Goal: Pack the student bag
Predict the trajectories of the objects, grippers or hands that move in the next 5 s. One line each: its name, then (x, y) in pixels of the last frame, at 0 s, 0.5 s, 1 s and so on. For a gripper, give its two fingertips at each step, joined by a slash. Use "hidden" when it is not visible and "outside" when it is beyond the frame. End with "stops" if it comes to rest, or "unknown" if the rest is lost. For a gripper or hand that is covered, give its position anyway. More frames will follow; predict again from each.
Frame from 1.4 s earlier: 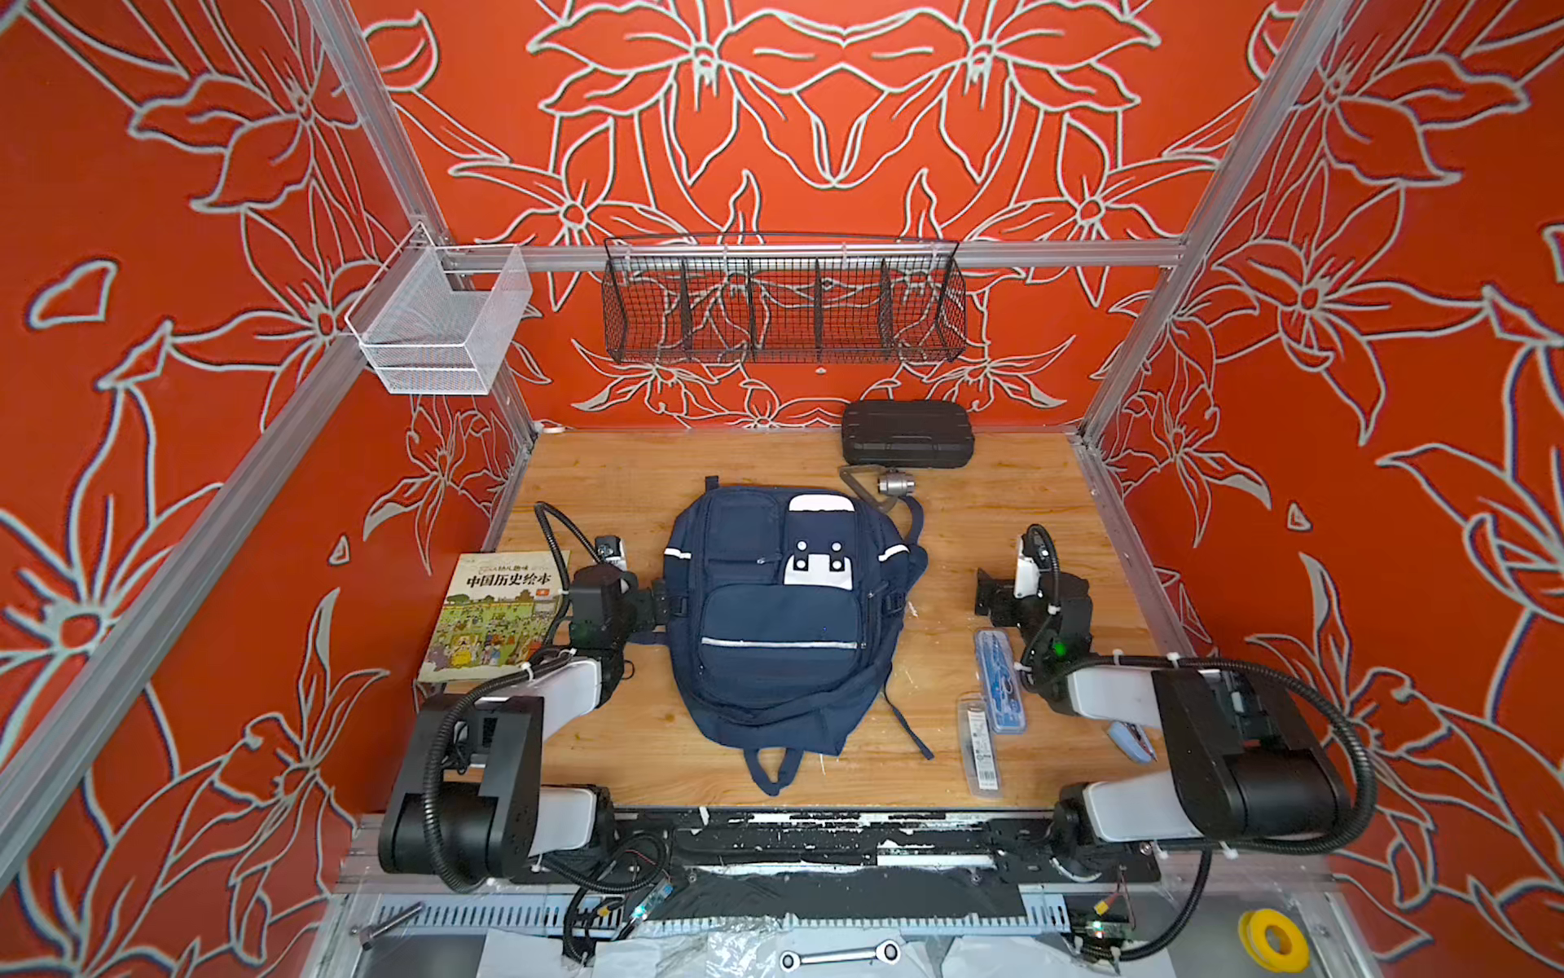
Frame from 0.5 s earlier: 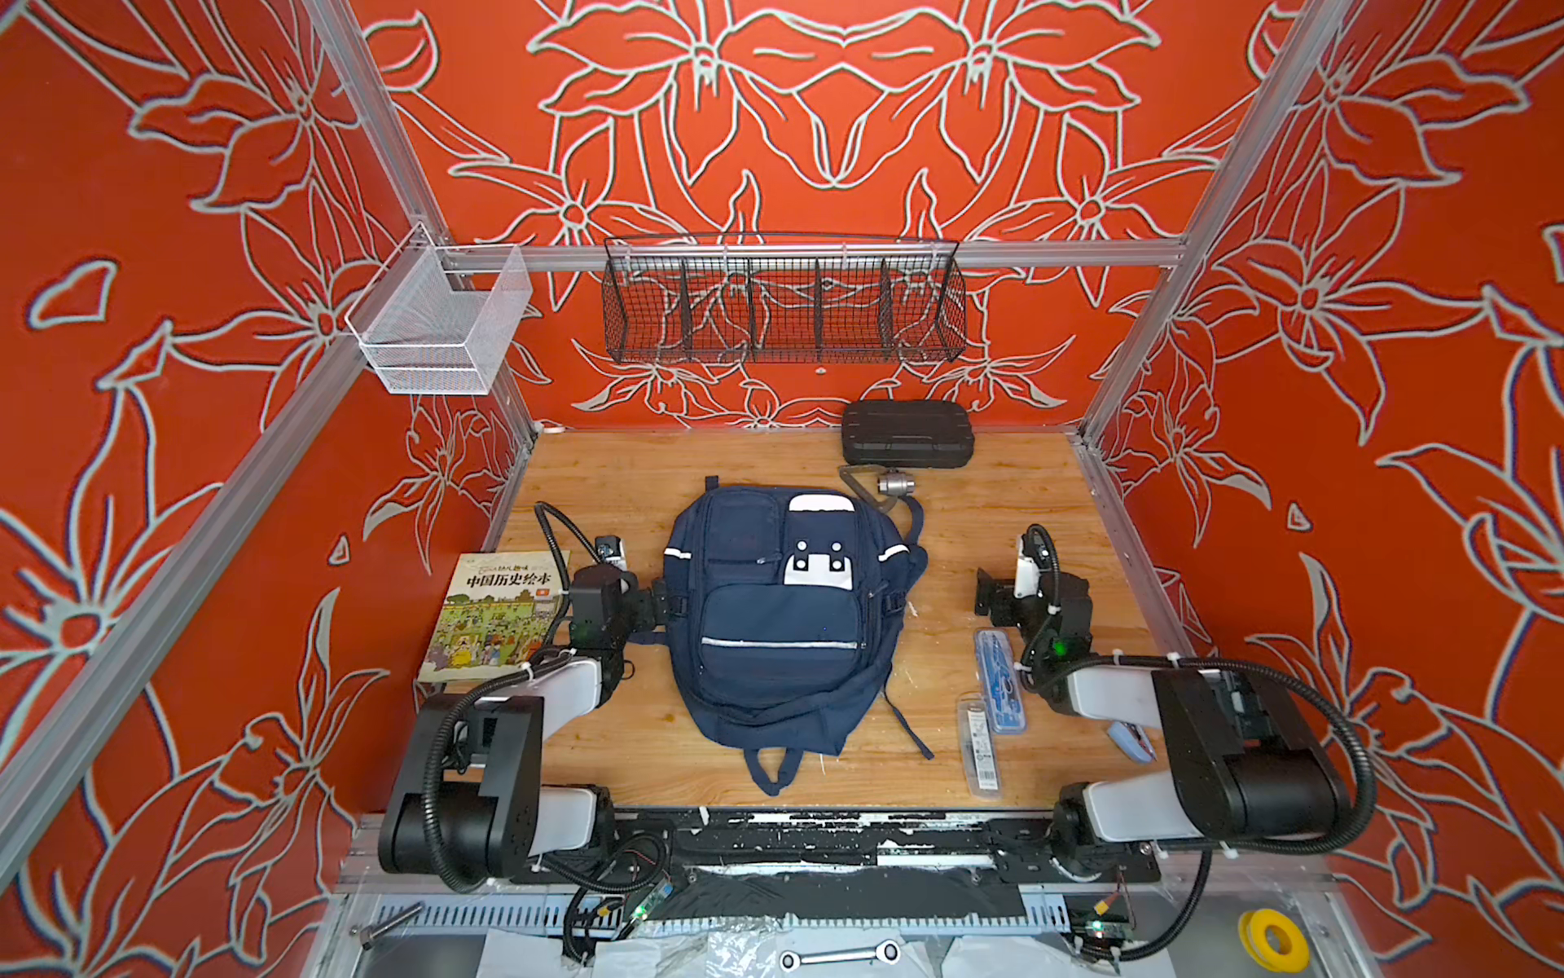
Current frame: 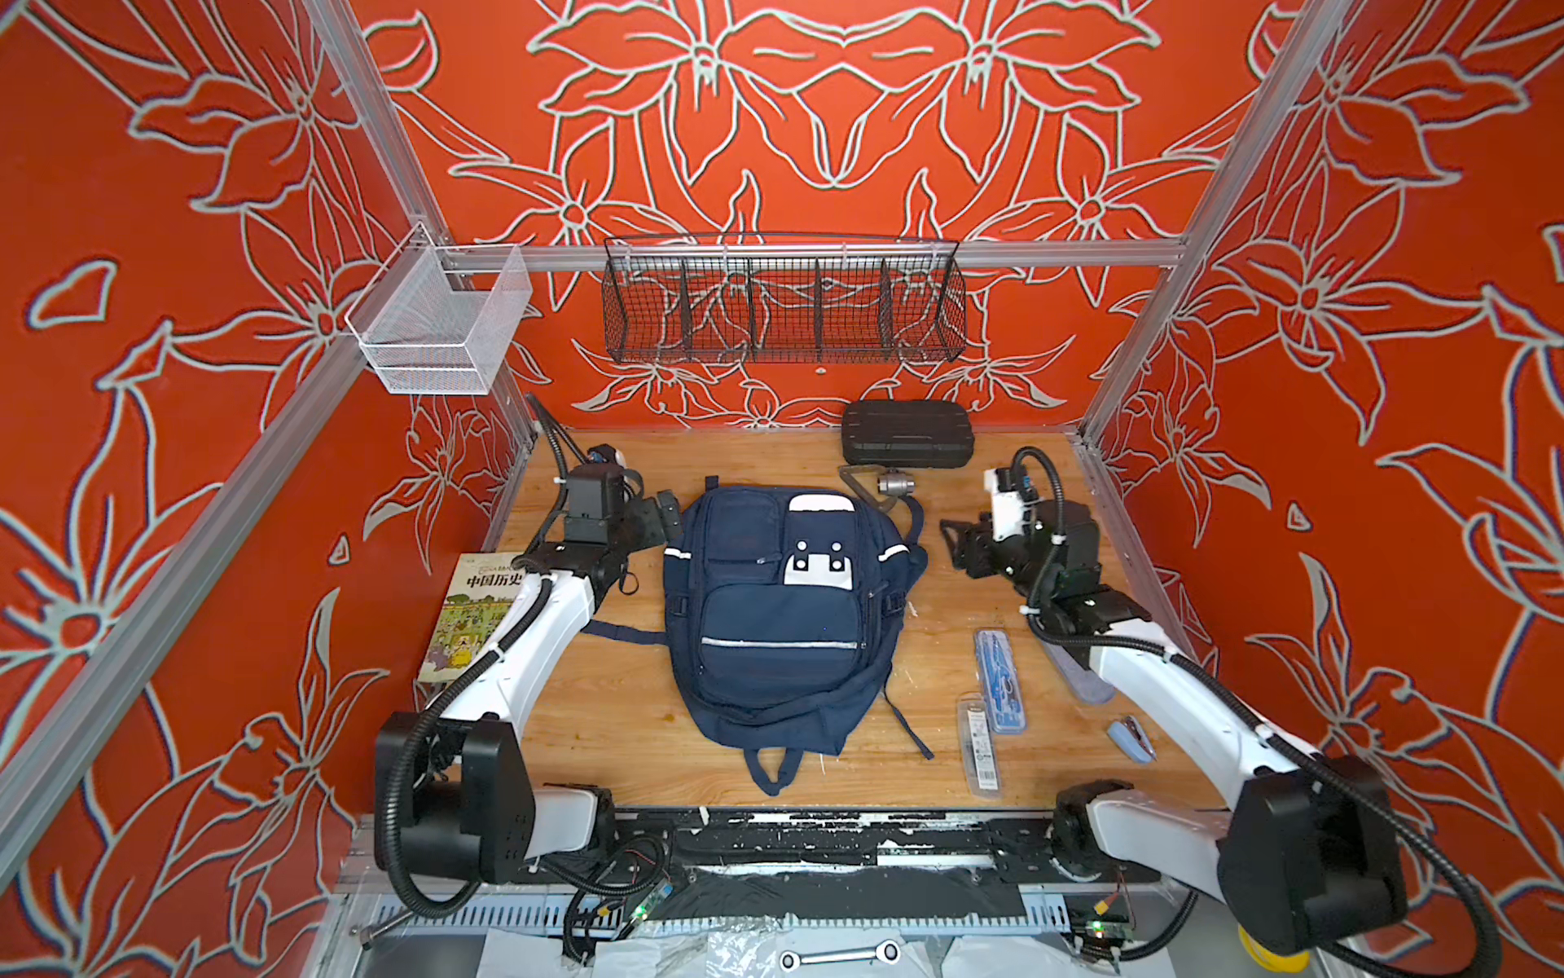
navy blue backpack: (785, 614) (783, 610) (781, 606) (775, 596) (767, 584) (767, 584) (758, 579) stops
left gripper: (675, 496)/(682, 528) (683, 520)/(683, 549) (691, 543)/(684, 569) (698, 538)/(686, 561) (696, 509)/(684, 533) (694, 562)/(675, 589) (694, 572)/(675, 599) (694, 571)/(675, 599) (696, 575)/(675, 601) (748, 538)/(733, 562) (786, 532)/(772, 552)
right gripper: (941, 523)/(953, 560) (917, 550)/(929, 581) (894, 578)/(904, 601) (873, 596)/(881, 618) (870, 616)/(882, 643) (865, 623)/(877, 645) (853, 601)/(865, 621) (850, 605)/(862, 624) stops

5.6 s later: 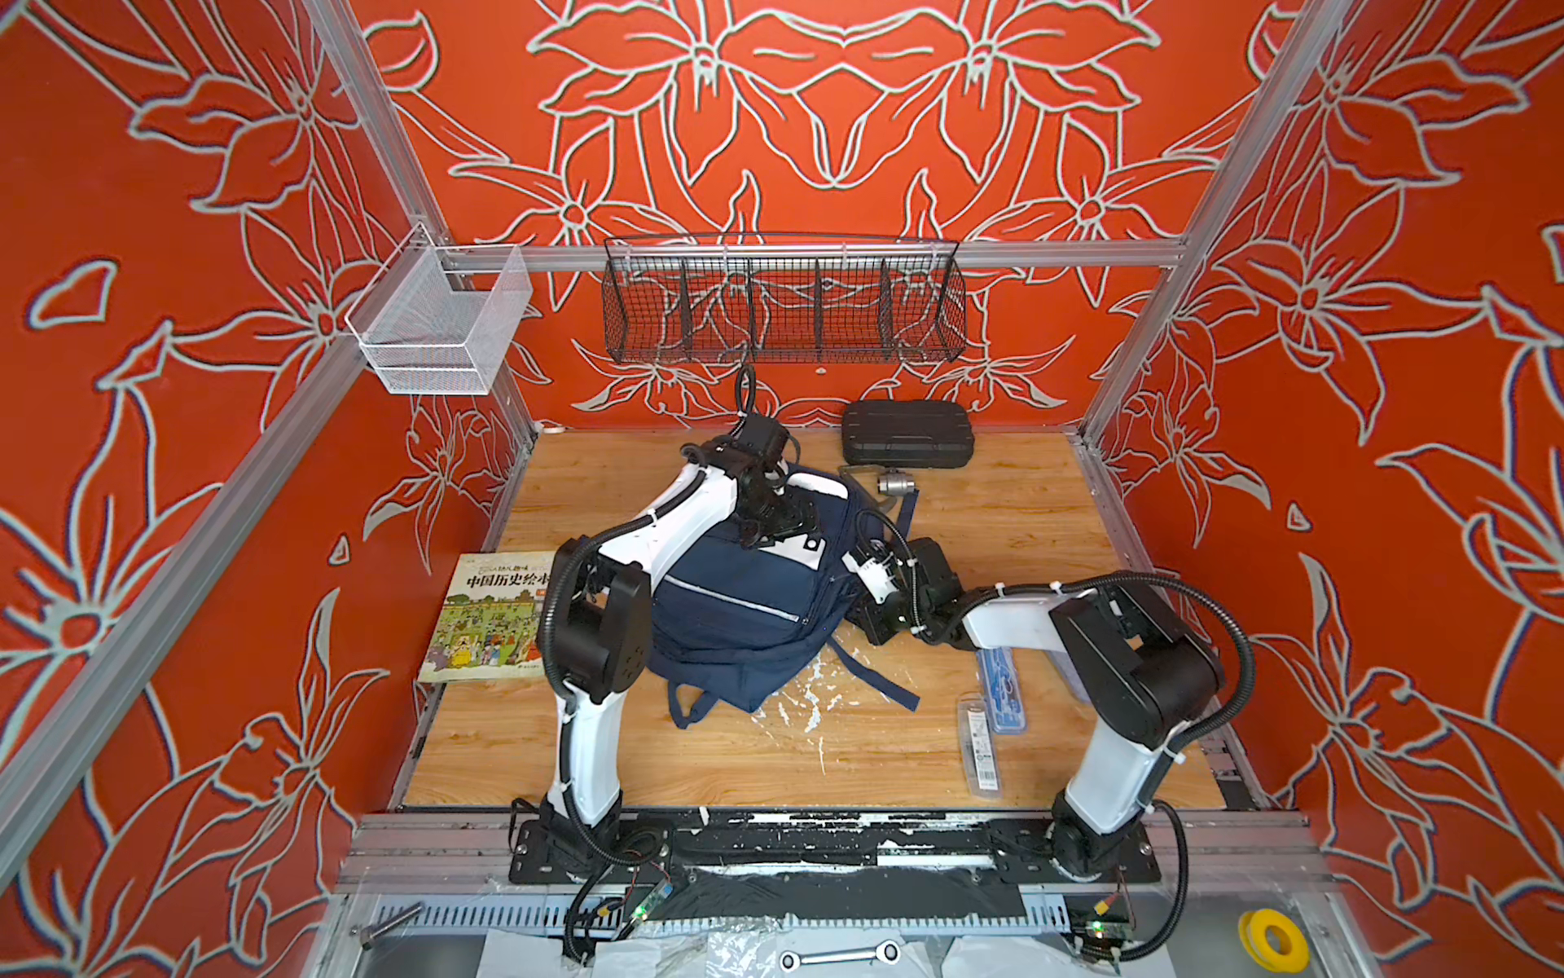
navy blue backpack: (753, 575) (753, 577) (754, 577) (760, 577) (760, 575) (762, 577) (762, 569) (762, 565) (767, 564) (791, 563) (810, 564)
left gripper: (819, 521)/(802, 538) (855, 513)/(838, 533) (862, 519)/(845, 533) (858, 511)/(841, 523) (858, 513)/(841, 526) (833, 484)/(819, 501) (717, 592)/(696, 619) (692, 627)/(670, 657) (692, 633)/(673, 655) (694, 615)/(680, 630) (711, 599)/(700, 617)
right gripper: (845, 614)/(860, 633) (845, 619)/(858, 638) (841, 624)/(854, 641) (821, 653)/(833, 670) (799, 670)/(814, 687) (826, 670)/(843, 692) (804, 635)/(815, 653) (799, 622)/(809, 642) (793, 626)/(803, 645) (796, 627)/(805, 644) (781, 629)/(791, 645)

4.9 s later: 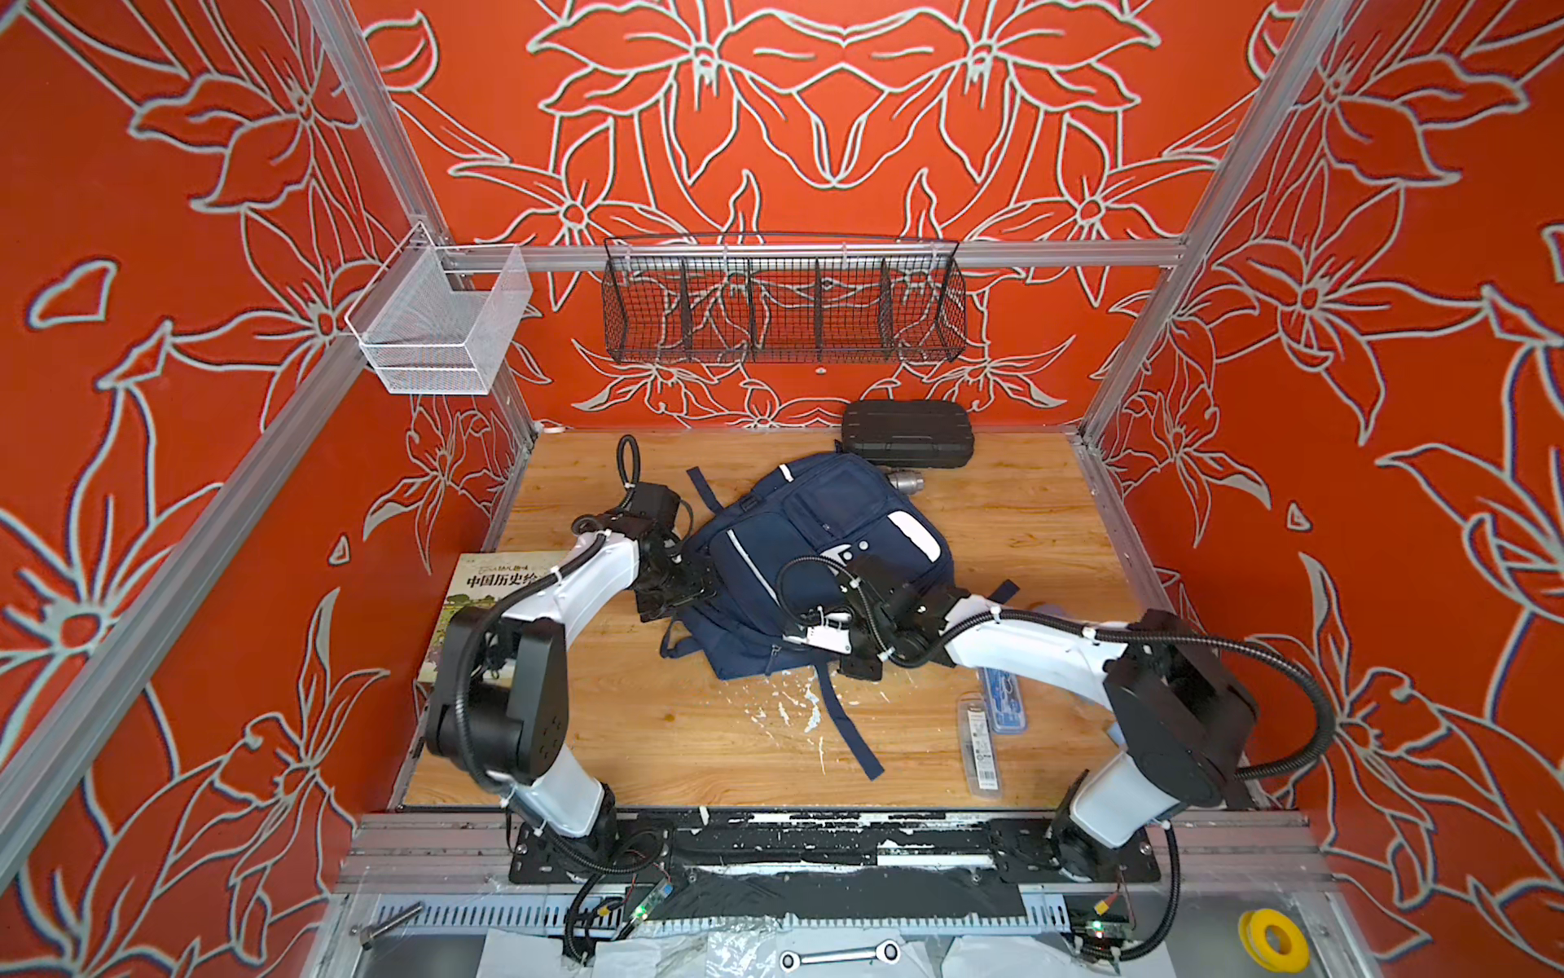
navy blue backpack: (809, 565) (814, 562) (814, 562) (814, 562) (818, 578) (819, 584) (820, 584) (825, 589) stops
left gripper: (704, 589)/(692, 606) (740, 636)/(736, 658) (763, 640)/(752, 660) (758, 639)/(747, 656) (710, 628)/(700, 640) (699, 626)/(689, 636) (702, 626)/(692, 636) (704, 613)/(694, 624) (713, 585)/(703, 598) (725, 563)/(715, 576) (724, 541)/(713, 555)
right gripper: (782, 633)/(792, 648) (777, 614)/(789, 631) (777, 612)/(789, 629) (777, 611)/(789, 628) (801, 639)/(809, 656) (791, 634)/(804, 655) (753, 629)/(769, 650) (738, 635)/(754, 656) (758, 658)/(772, 679) (762, 667)/(777, 687) (755, 643)/(771, 663)

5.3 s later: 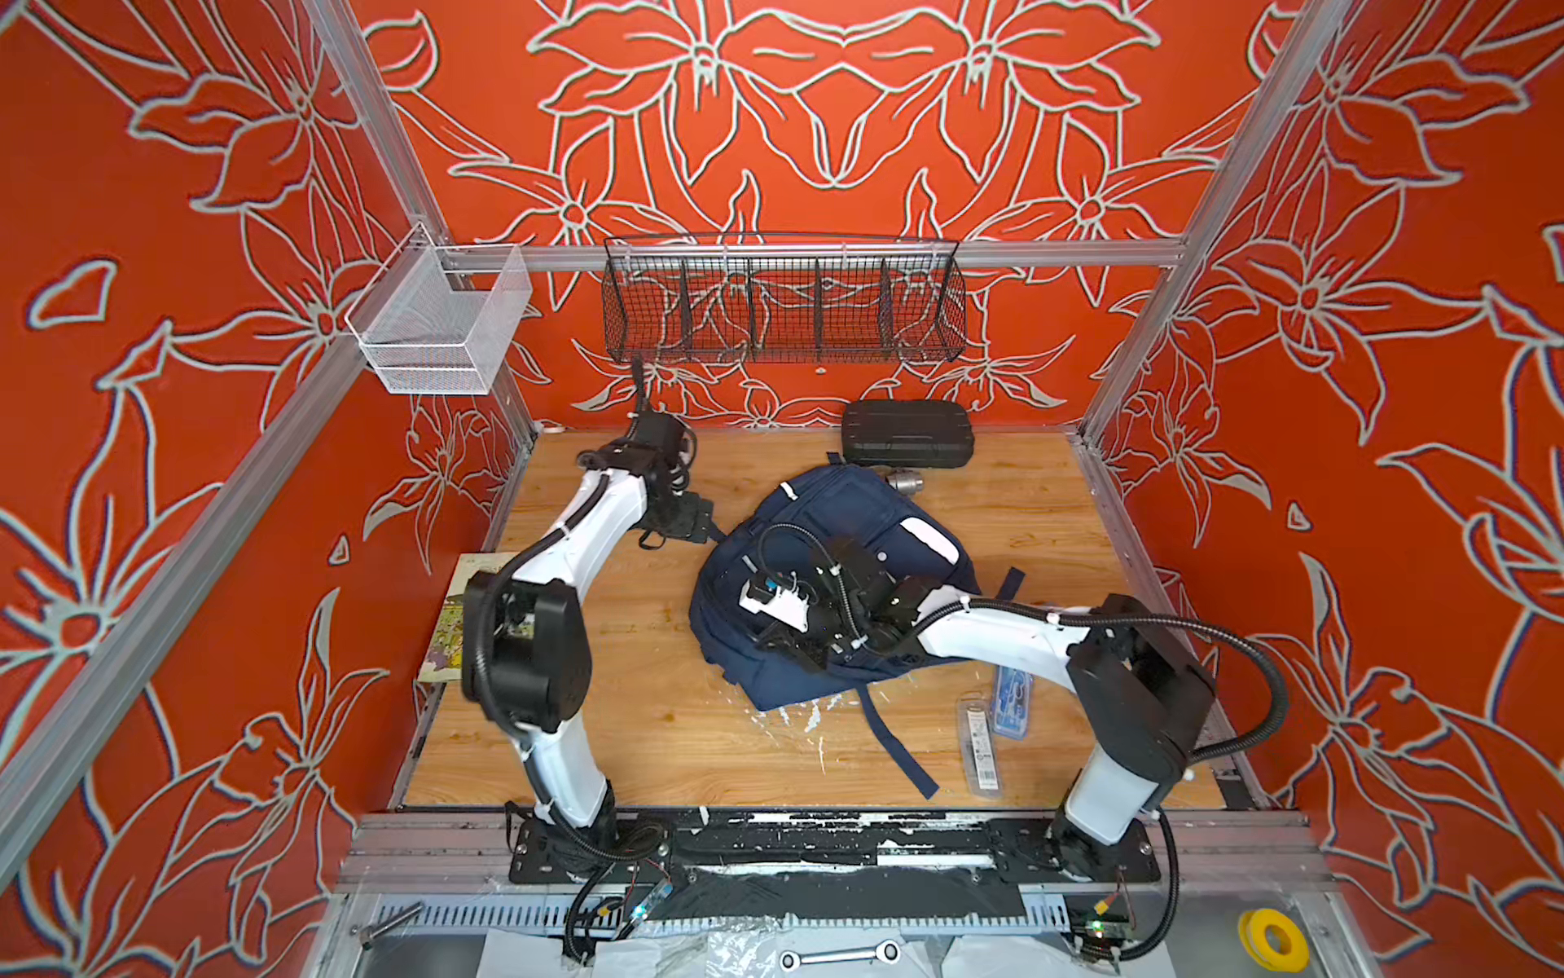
Chinese picture book: (496, 616) (496, 616) (496, 616) (496, 616) (503, 601) (513, 591) stops
left gripper: (723, 528)/(711, 543) (633, 568)/(616, 592) (543, 609)/(520, 641) (543, 619)/(520, 650) (538, 619)/(518, 655) (582, 602)/(556, 642) (584, 583)/(556, 617) (555, 589)/(528, 615) (544, 598)/(519, 623) (530, 597)/(508, 621) (551, 593)/(527, 617)
right gripper: (750, 628)/(767, 648) (747, 617)/(764, 638) (743, 606)/(760, 628) (743, 604)/(760, 626) (745, 594)/(762, 616) stops

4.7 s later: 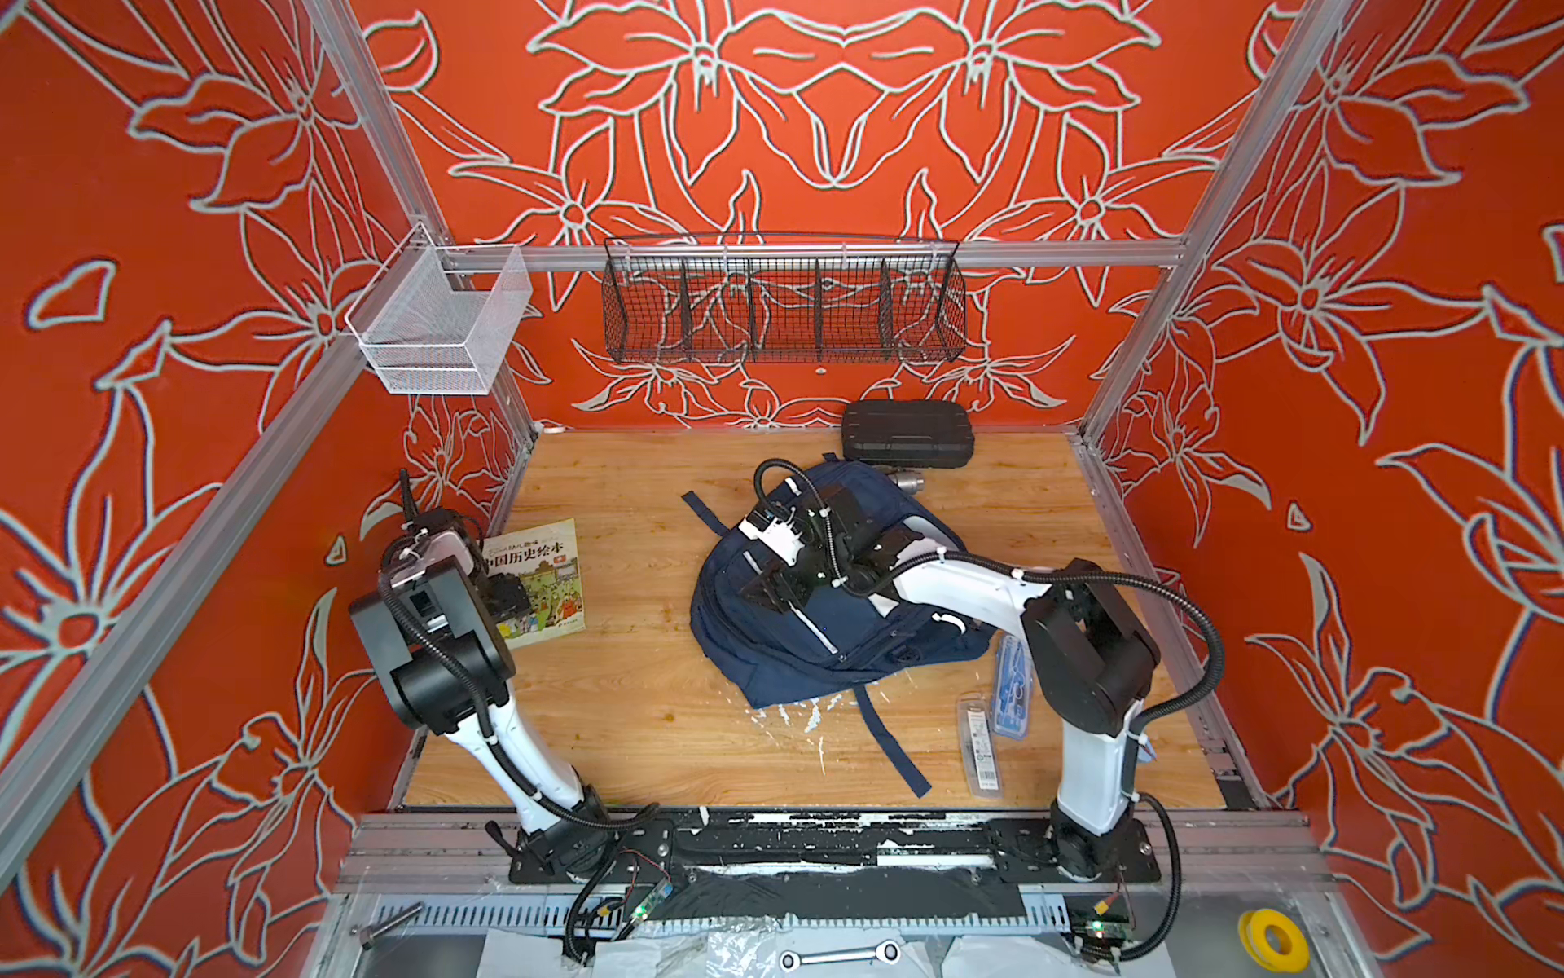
Chinese picture book: (520, 584) (520, 584) (520, 584) (520, 584) (520, 584) (520, 584) (520, 584) (531, 583) (569, 577) (595, 573) (594, 572)
left gripper: (530, 597)/(508, 621) (565, 590)/(539, 615) (548, 601)/(522, 627) (533, 602)/(508, 627) (530, 605)/(506, 629) (533, 605)/(509, 629) (529, 608)/(505, 634) (541, 607)/(517, 633) (592, 598)/(573, 622) (634, 591)/(599, 630) (609, 586)/(576, 639)
right gripper: (750, 584)/(767, 606) (752, 584)/(769, 606) (757, 584)/(774, 606) (759, 584)/(777, 606) (763, 584)/(780, 605) (769, 581)/(786, 601) (777, 578)/(794, 598) (775, 572)/(792, 592) (755, 545)/(770, 567) (696, 535)/(714, 557) (656, 557)/(672, 577)

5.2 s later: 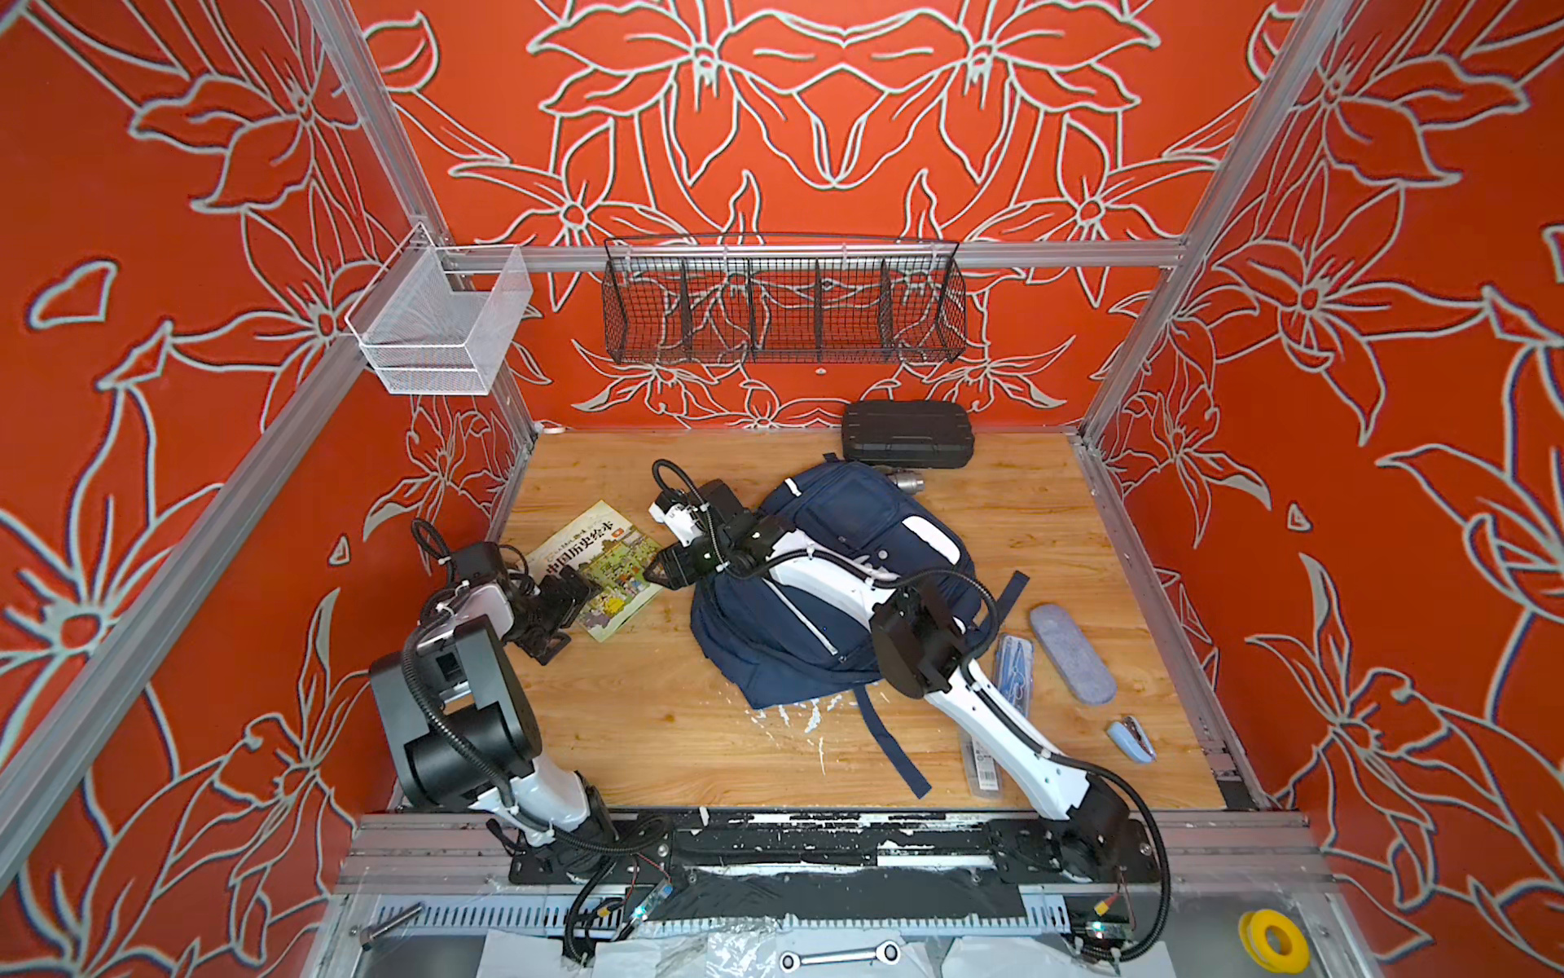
Chinese picture book: (591, 572) (594, 572) (601, 560) (603, 532) (611, 465) (633, 418) (656, 407) (664, 411) (677, 410) (697, 411) (699, 421)
left gripper: (594, 584)/(564, 641) (599, 570)/(569, 623) (604, 572)/(582, 609) (603, 556)/(587, 577) (623, 494)/(612, 516) (655, 448)/(652, 476) (684, 434)/(687, 465) (696, 438)/(698, 465) (706, 438)/(708, 467) (717, 441)/(717, 470) (721, 452)/(721, 479)
right gripper: (645, 567)/(660, 587) (650, 565)/(662, 584) (653, 565)/(665, 584) (668, 539)/(668, 562) (680, 496)/(684, 519) (698, 467)/(708, 494) (724, 454)/(728, 486) (737, 449)/(739, 481) (740, 439)/(741, 473) (741, 450)/(747, 483) (743, 433)/(755, 469)

